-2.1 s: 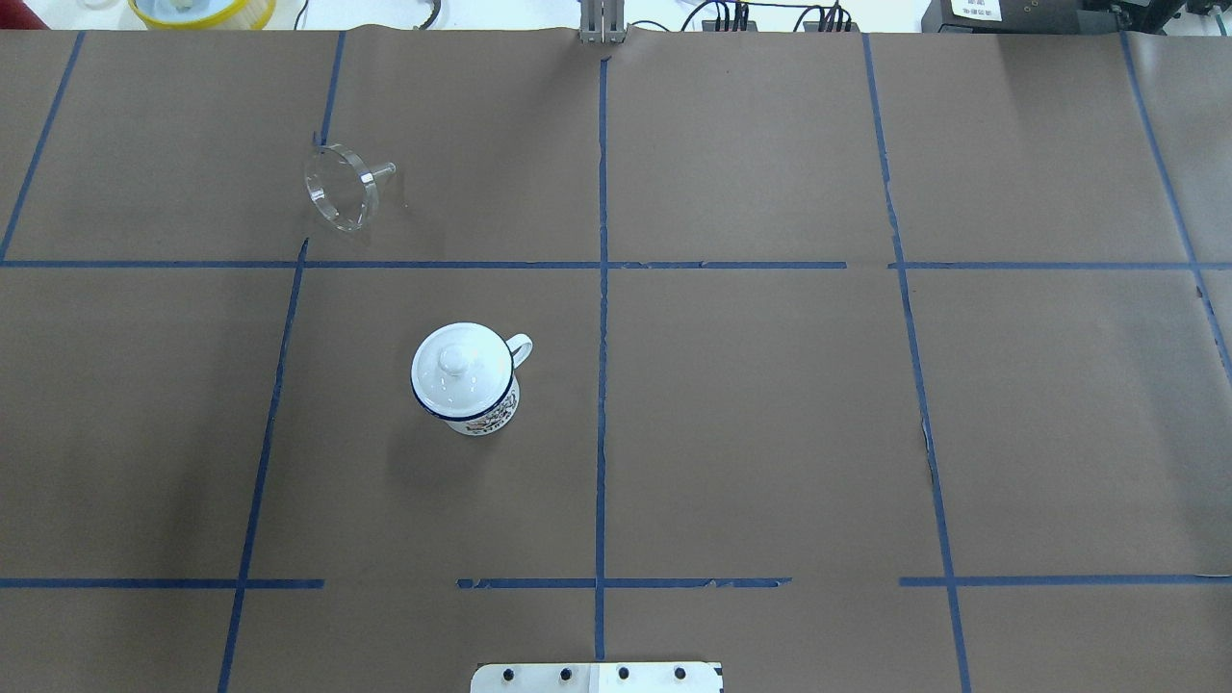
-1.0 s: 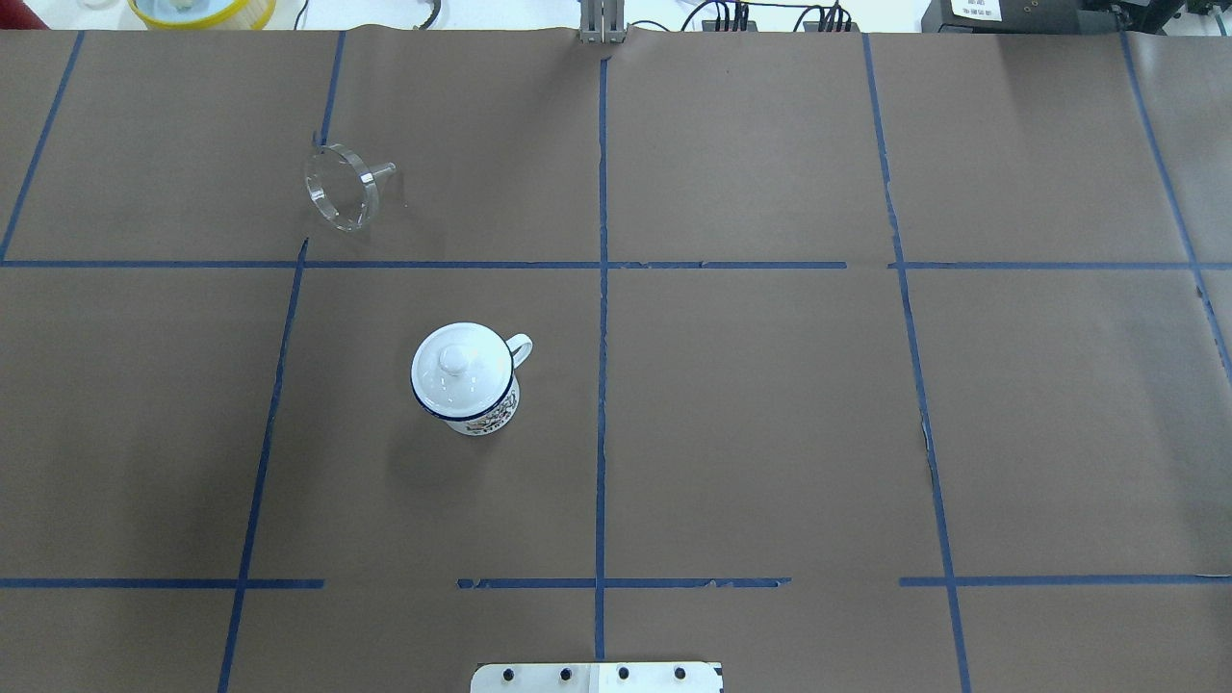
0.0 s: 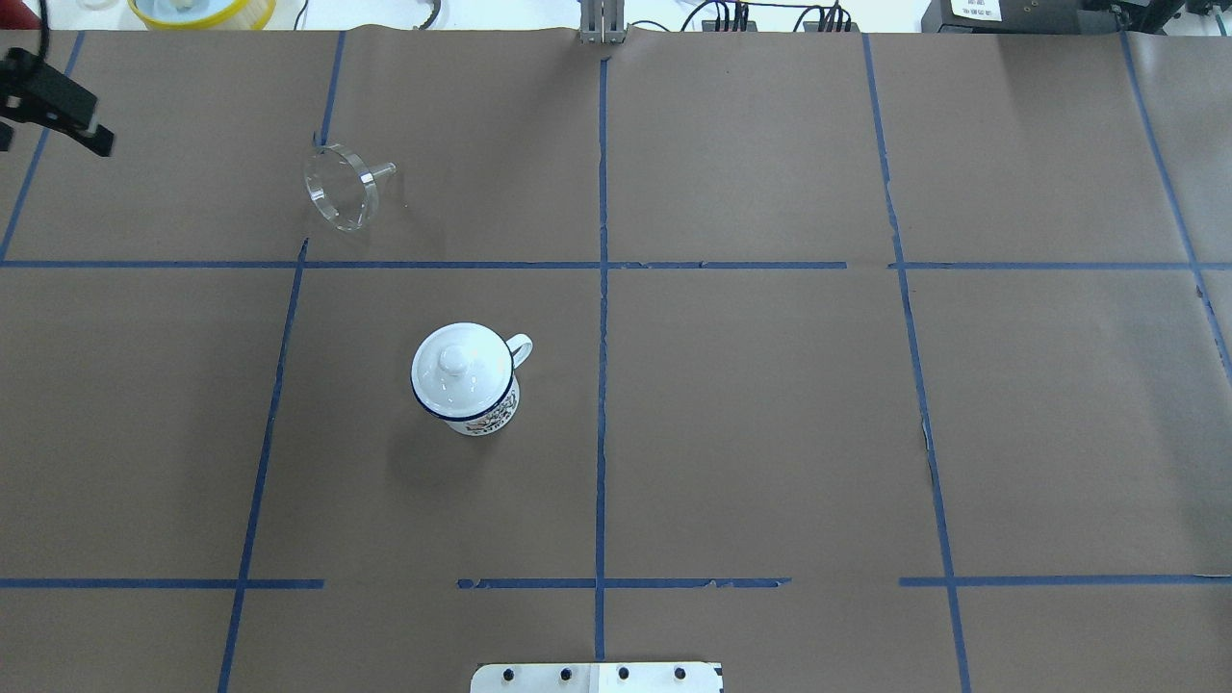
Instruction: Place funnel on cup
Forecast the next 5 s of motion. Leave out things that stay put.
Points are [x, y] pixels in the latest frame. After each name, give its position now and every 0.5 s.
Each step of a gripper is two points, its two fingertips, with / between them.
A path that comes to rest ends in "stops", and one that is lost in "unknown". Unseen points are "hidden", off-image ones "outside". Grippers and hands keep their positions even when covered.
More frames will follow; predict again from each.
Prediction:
white round lid: [462, 370] [462, 370] [462, 370] [462, 370] [462, 370] [462, 370] [462, 370] [444, 352] [420, 328] [397, 304] [351, 320]
robot's left gripper: [8, 140]/[101, 146] [231, 211]/[320, 221] [337, 278]/[422, 288] [404, 331]/[486, 338] [419, 344]/[486, 350] [425, 349]/[480, 354] [429, 357]/[484, 362] [444, 364]/[474, 367] [438, 360]/[469, 363] [378, 302]/[412, 306] [301, 301]/[333, 307]

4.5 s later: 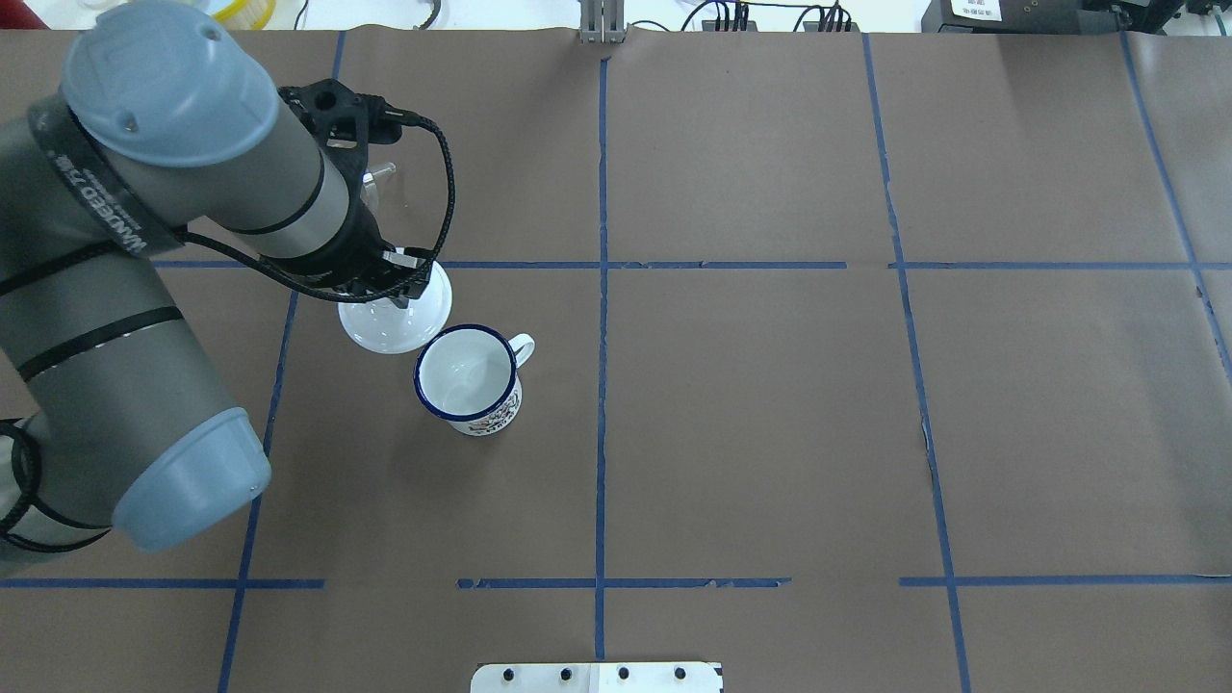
white round lid: [395, 302] [347, 321] [343, 342] [348, 354] stops
clear glass funnel: [346, 187] [346, 187] [346, 187] [346, 187] [346, 187] [346, 187] [346, 187] [346, 187] [347, 187] [348, 187] [334, 148]
robot's left gripper: [370, 298]/[404, 302] [297, 304]/[330, 310] [322, 344]/[351, 347] [323, 350]/[350, 354] [302, 343]/[361, 354] [276, 261]/[352, 264] [307, 218]/[369, 193] [323, 195]/[377, 164] [342, 177]/[390, 147] [364, 164]/[378, 156] [360, 121]/[363, 119]

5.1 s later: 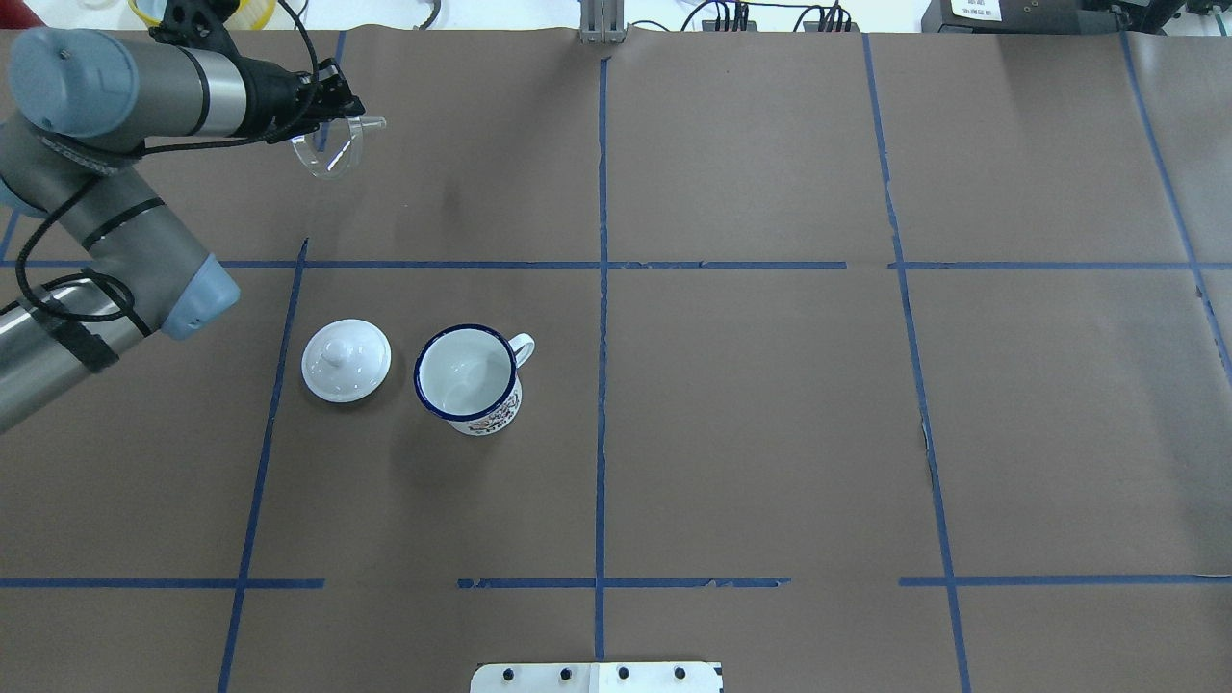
clear glass funnel: [331, 139] [303, 139] [276, 158] [305, 237] [354, 293] [403, 320] [441, 337] [457, 356] [461, 369] stops
robot's left gripper: [357, 111]/[360, 109] [335, 101]/[339, 98] [310, 119]/[314, 117] [346, 208]/[352, 207] [418, 285]/[424, 285] [462, 320]/[467, 320] [481, 333]/[487, 334] [496, 358]/[504, 359] [474, 362]/[521, 367] [447, 335]/[533, 342] [408, 256]/[492, 257]

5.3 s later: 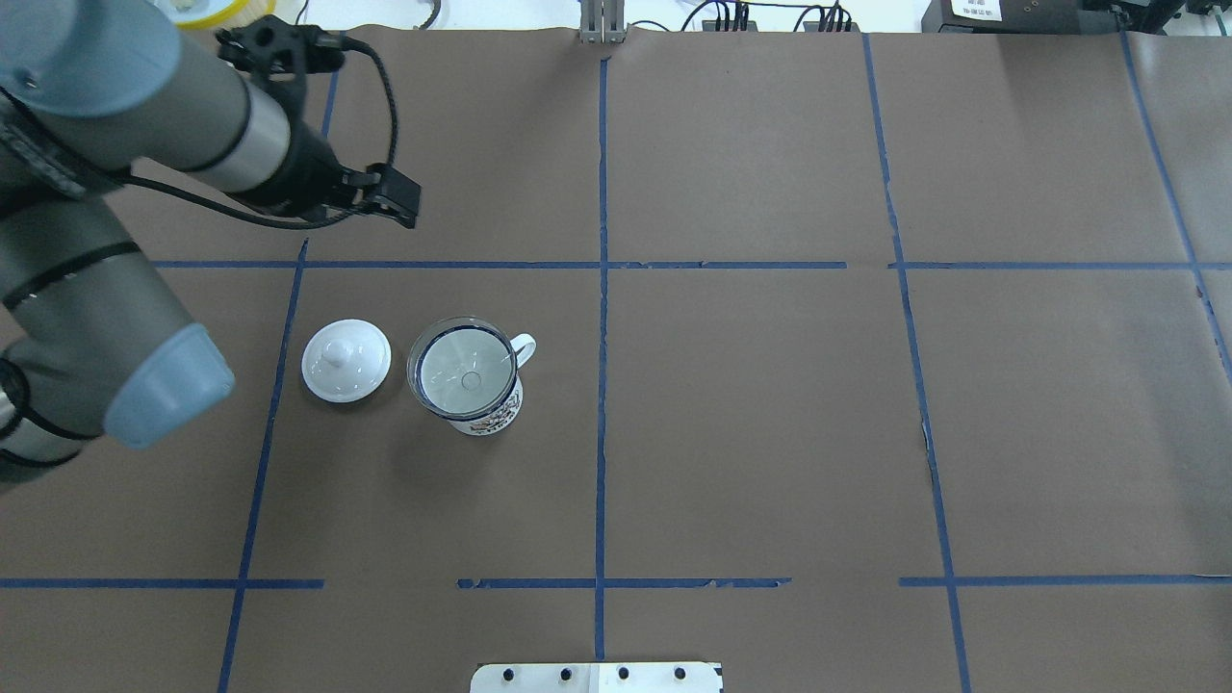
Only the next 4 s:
robot's left gripper: [323, 215]/[405, 218] [57, 157]/[138, 177] outside outside outside outside outside stops

